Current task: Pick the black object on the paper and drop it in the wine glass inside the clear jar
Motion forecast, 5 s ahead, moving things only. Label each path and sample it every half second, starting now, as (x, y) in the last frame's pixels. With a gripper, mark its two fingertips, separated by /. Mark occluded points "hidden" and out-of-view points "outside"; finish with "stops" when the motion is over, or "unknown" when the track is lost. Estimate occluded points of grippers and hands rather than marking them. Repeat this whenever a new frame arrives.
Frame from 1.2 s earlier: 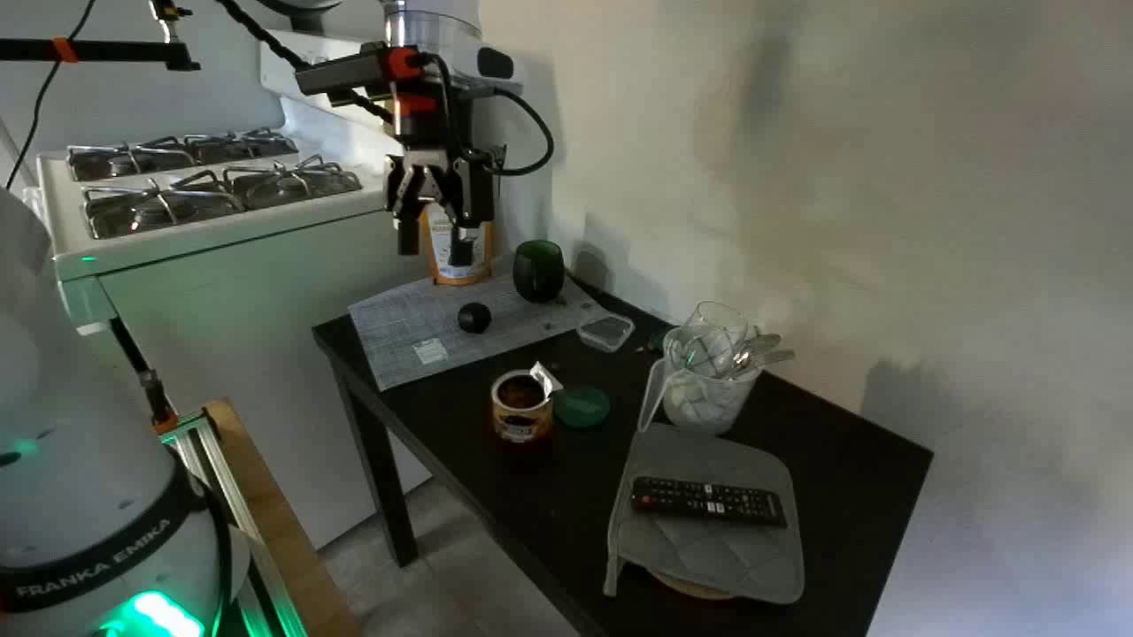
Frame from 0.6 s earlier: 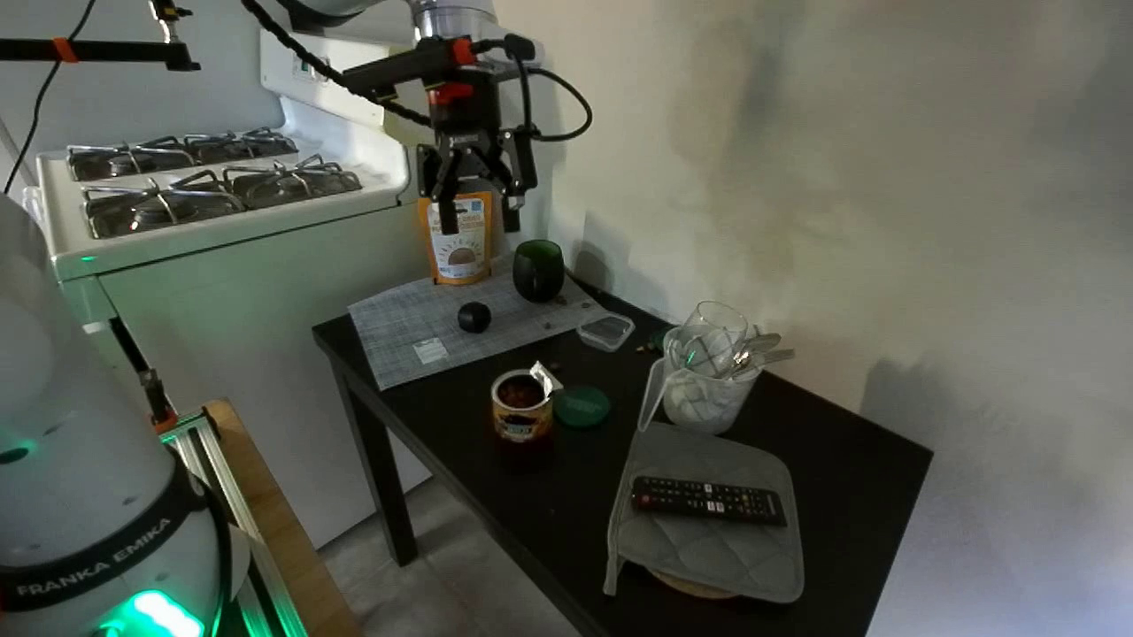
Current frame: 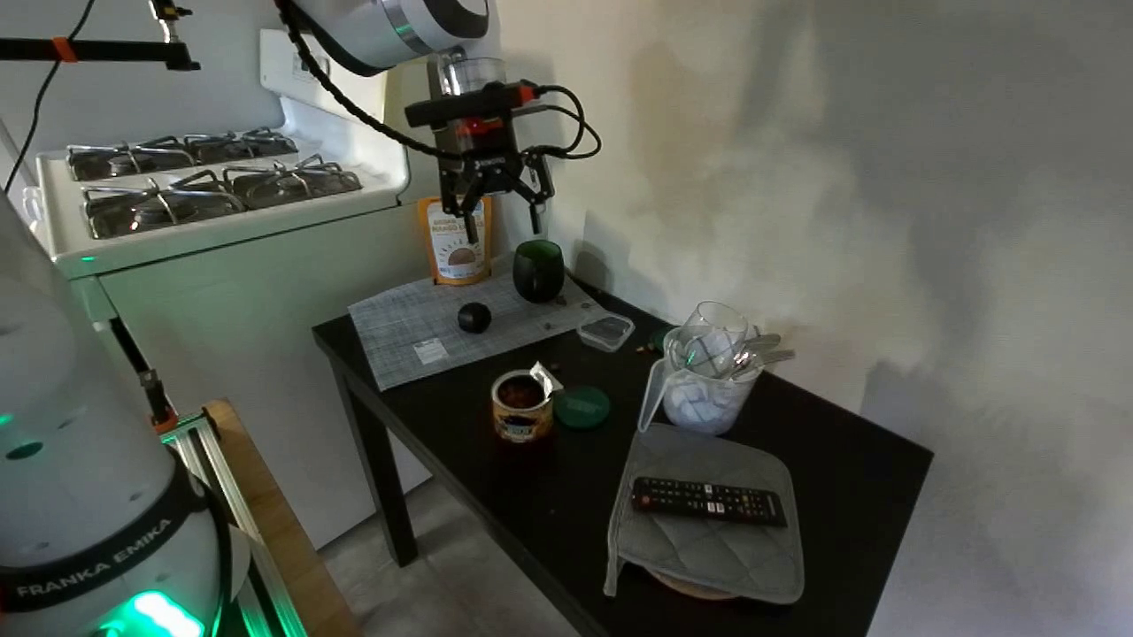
small black ball: (475, 317) (475, 317) (475, 317) (475, 317) (475, 317) (475, 317) (472, 314) (468, 307) (488, 274) (521, 252) (590, 204)
gripper: (539, 232)/(480, 242) (539, 231)/(480, 242) (483, 295)/(430, 292) (474, 317)/(425, 310) (485, 327)/(441, 318) (491, 327)/(450, 315) (491, 325)/(456, 315) (481, 315)/(460, 310) (507, 272)/(486, 268) (533, 262)/(514, 257) (603, 225)/(584, 220)

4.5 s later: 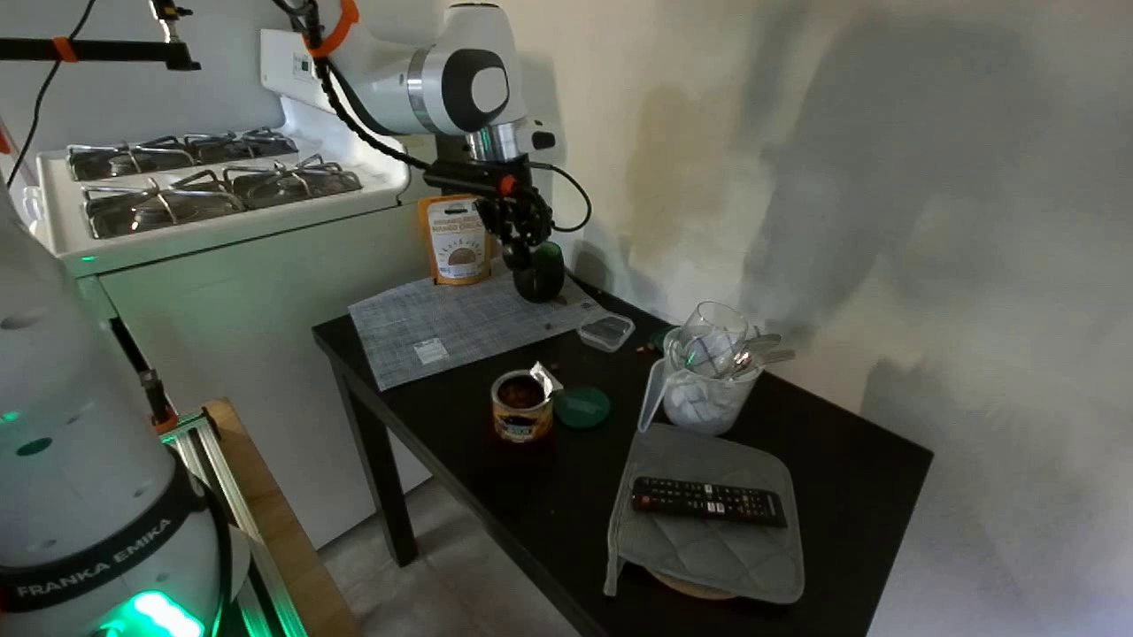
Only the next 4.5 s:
small black ball: (517, 255) (586, 208) (655, 160) (701, 157) (743, 161) (764, 171) (782, 175) (765, 217) (713, 352) (712, 356)
gripper: (533, 262)/(513, 257) (597, 230)/(577, 225) (672, 163)/(654, 157) (685, 164)/(667, 156) (760, 170)/(742, 158) (784, 185)/(768, 170) (798, 191)/(782, 176) (793, 196)/(776, 178) (808, 189)/(778, 159) (800, 179)/(769, 152)

